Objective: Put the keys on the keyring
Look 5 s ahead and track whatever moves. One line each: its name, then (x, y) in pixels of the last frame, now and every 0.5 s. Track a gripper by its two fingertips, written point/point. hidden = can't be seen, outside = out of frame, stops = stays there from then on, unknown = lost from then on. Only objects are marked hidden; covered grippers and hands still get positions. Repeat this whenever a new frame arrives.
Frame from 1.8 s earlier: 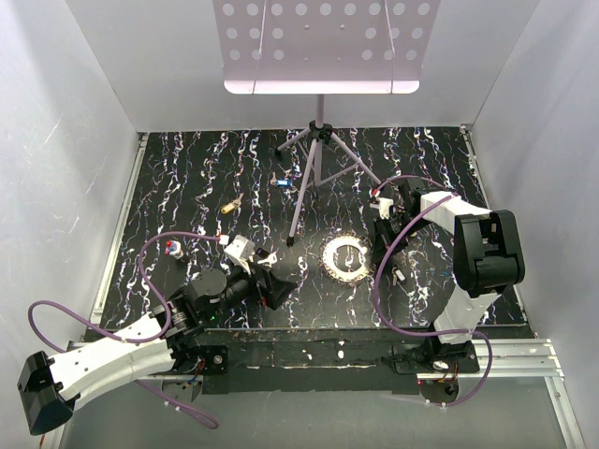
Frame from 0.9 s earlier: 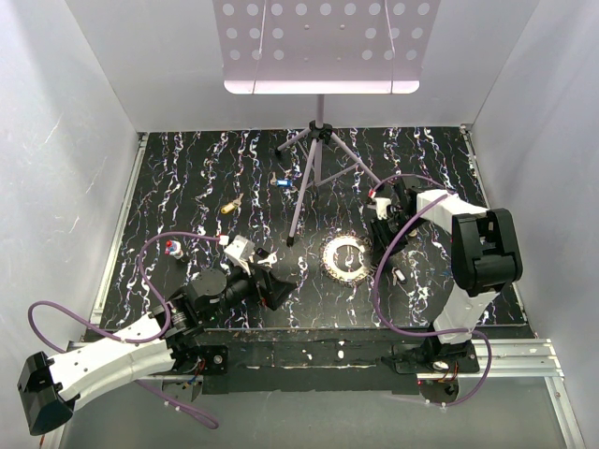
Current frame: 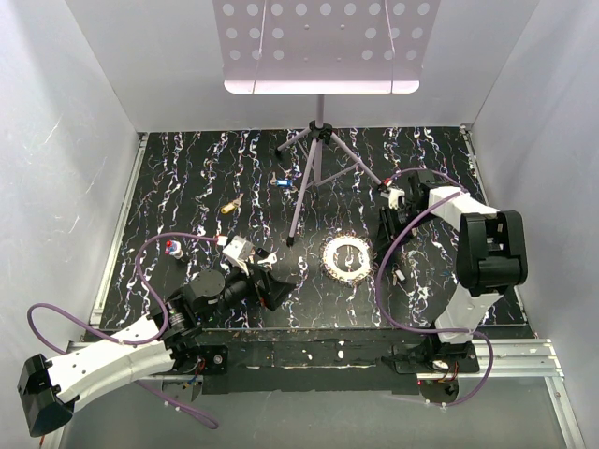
large metal keyring disc: (347, 258) (347, 258) (347, 258) (347, 258) (347, 258) (347, 258) (347, 258) (347, 258) (347, 258) (345, 262) (340, 269)
robot's left gripper: (270, 270)/(295, 283) (270, 270)/(295, 283) (270, 270)/(295, 283) (281, 277)/(305, 290) (319, 278)/(332, 283) (335, 276)/(345, 282) (333, 278)/(341, 283) (337, 275)/(342, 279) (336, 276)/(337, 277) (334, 277)/(335, 278) (330, 285)/(332, 285)
robot's right gripper: (373, 250)/(378, 250) (371, 241)/(375, 241) (371, 242)/(375, 243) (365, 262)/(368, 256) (364, 258)/(367, 252) (365, 259)/(368, 253) (366, 258)/(369, 253) (367, 258)/(370, 253) (367, 258)/(370, 253) (366, 262)/(368, 256) (348, 280)/(346, 270)

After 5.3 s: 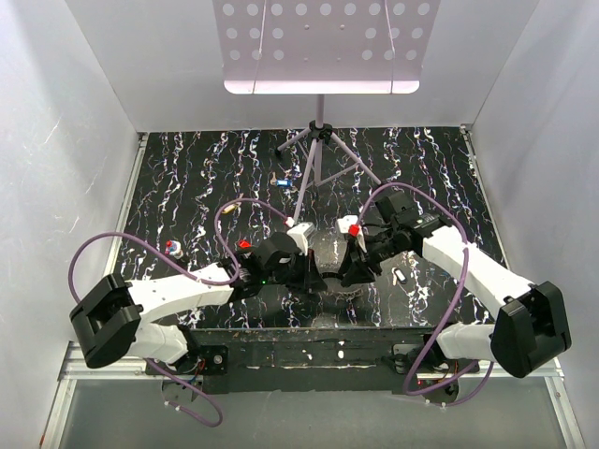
large metal keyring disc: (337, 274) (328, 274) (326, 276) (326, 278) (326, 279) (326, 279) (327, 281) (333, 289) (339, 298) (338, 303) (335, 304)
robot's left gripper: (325, 286)/(326, 286) (323, 282)/(325, 282) (327, 279)/(328, 277) (329, 277)/(329, 276) (329, 277)/(329, 275) (329, 277)/(330, 275) (326, 278)/(329, 270) (309, 287)/(320, 270) (299, 264)/(311, 279) (313, 270)/(319, 285) (321, 273)/(324, 286)
robot's right gripper: (340, 284)/(338, 274) (338, 286)/(336, 276) (333, 289)/(330, 277) (331, 283)/(330, 276) (333, 281)/(332, 277) (333, 281)/(332, 277) (332, 278)/(332, 278) (331, 277)/(331, 277) (329, 287)/(329, 287) stops

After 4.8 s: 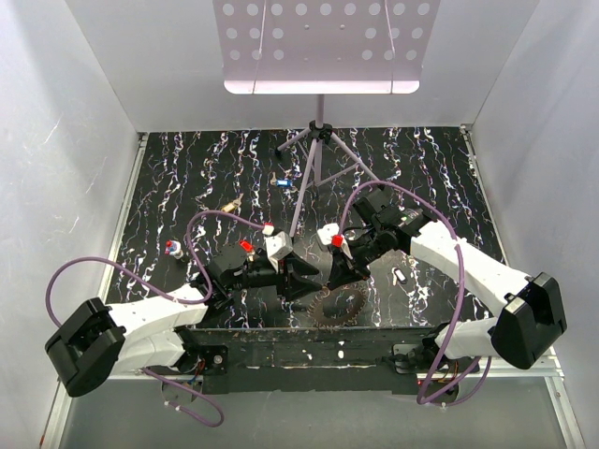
large metal keyring disc: (337, 305) (332, 303) (326, 301) (321, 298) (316, 289) (318, 287) (322, 293) (317, 288) stops
robot's left gripper: (319, 273)/(322, 286) (326, 277)/(328, 286) (328, 282)/(328, 283) (320, 274)/(321, 276) (317, 276)/(317, 278) (314, 273)/(315, 274) (315, 269)/(316, 271) (315, 266)/(316, 267) (315, 265)/(315, 266) stops
robot's right gripper: (328, 287)/(328, 287) (327, 287)/(327, 287) (328, 287)/(328, 287) (325, 279)/(324, 276) (329, 276)/(327, 268) (326, 277)/(324, 269) (323, 274)/(321, 269) (320, 271)/(319, 268) stops

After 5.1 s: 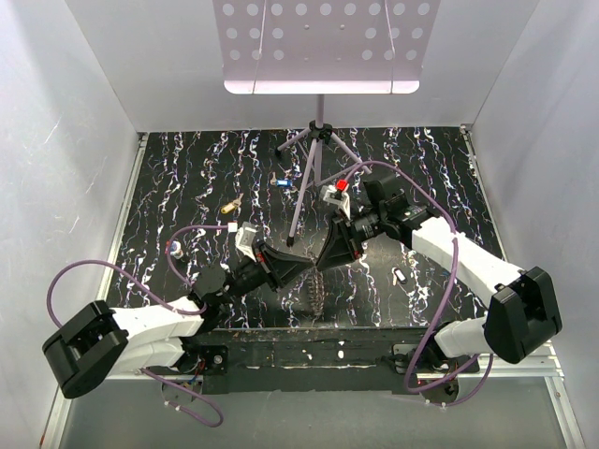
large metal keyring disc: (315, 285) (314, 278) (317, 281) (317, 283) (318, 280) (320, 281) (319, 281) (326, 268) (334, 278) (330, 292) (327, 293)
robot's left gripper: (311, 260)/(312, 261) (308, 260)/(309, 261) (310, 260)/(310, 261) (310, 259)/(310, 260) (310, 259)/(310, 259) (311, 259)/(311, 260) (311, 260)/(312, 260) (288, 244)/(300, 267) (297, 249)/(308, 278) (318, 254)/(323, 270) (329, 255)/(330, 263)
robot's right gripper: (317, 267)/(316, 265) (320, 259)/(319, 256) (316, 262)/(315, 260) (315, 263)/(314, 261) (318, 261)/(317, 258) (316, 262)/(316, 260) (315, 262)/(315, 262) (327, 243)/(327, 243) (346, 269)/(346, 269) (340, 265)/(340, 265) (335, 266)/(335, 266)

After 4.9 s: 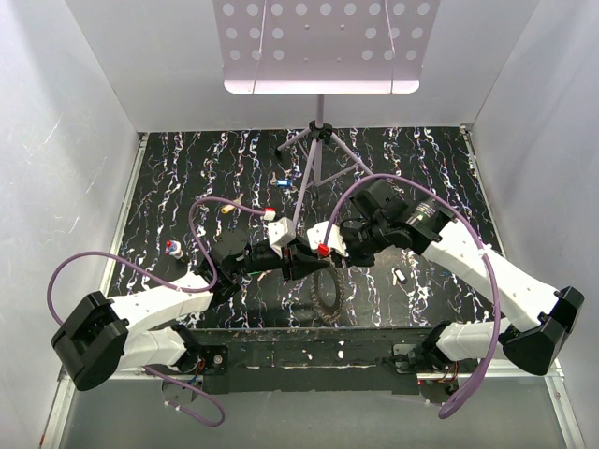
large metal keyring disc: (327, 293) (326, 291) (326, 290) (325, 286) (322, 277) (321, 272) (326, 273) (332, 275) (329, 274) stops
robot's left gripper: (328, 255)/(330, 263) (331, 259)/(332, 267) (331, 261)/(332, 267) (332, 264)/(332, 266) (322, 256)/(322, 257) (322, 246)/(322, 248) (324, 255)/(325, 256) (329, 254)/(329, 256) (325, 247)/(325, 249) stops
robot's right gripper: (336, 266)/(336, 266) (334, 265)/(334, 265) (333, 265)/(333, 265) (333, 266)/(333, 266) (334, 261)/(332, 240) (351, 244)/(351, 219) (352, 233)/(347, 220) (340, 258)/(335, 245) (336, 253)/(333, 245) (333, 255)/(330, 248) (328, 252)/(328, 252)

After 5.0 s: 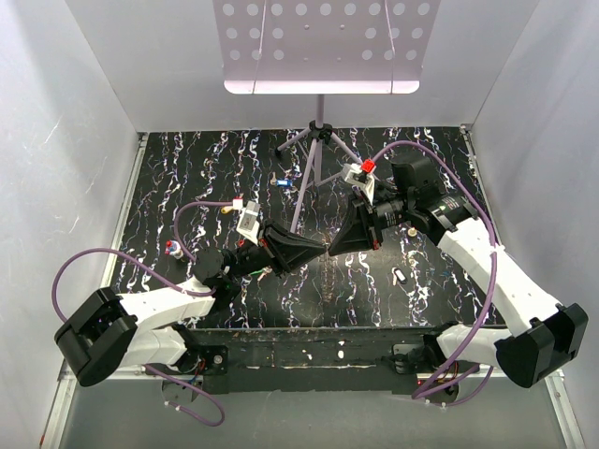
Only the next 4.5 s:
large metal keyring disc: (328, 270) (329, 271) (329, 269) (340, 277) (346, 279) (346, 281) (339, 282) (328, 286) (323, 288) (323, 294)
robot's left gripper: (325, 245)/(325, 246) (324, 244)/(325, 250) (302, 239)/(309, 261) (319, 243)/(325, 262) (335, 250)/(339, 266) (341, 260)/(344, 272) (343, 266)/(343, 268) (328, 272)/(328, 274) (323, 273)/(324, 276) (322, 275)/(321, 277)
robot's right gripper: (328, 252)/(328, 252) (328, 253)/(328, 253) (344, 257)/(344, 257) (351, 268)/(351, 268) (348, 269)/(348, 269) (346, 268)/(346, 268) (346, 268)/(346, 268) (357, 257)/(353, 238) (361, 271)/(354, 251) (362, 271)/(355, 251)

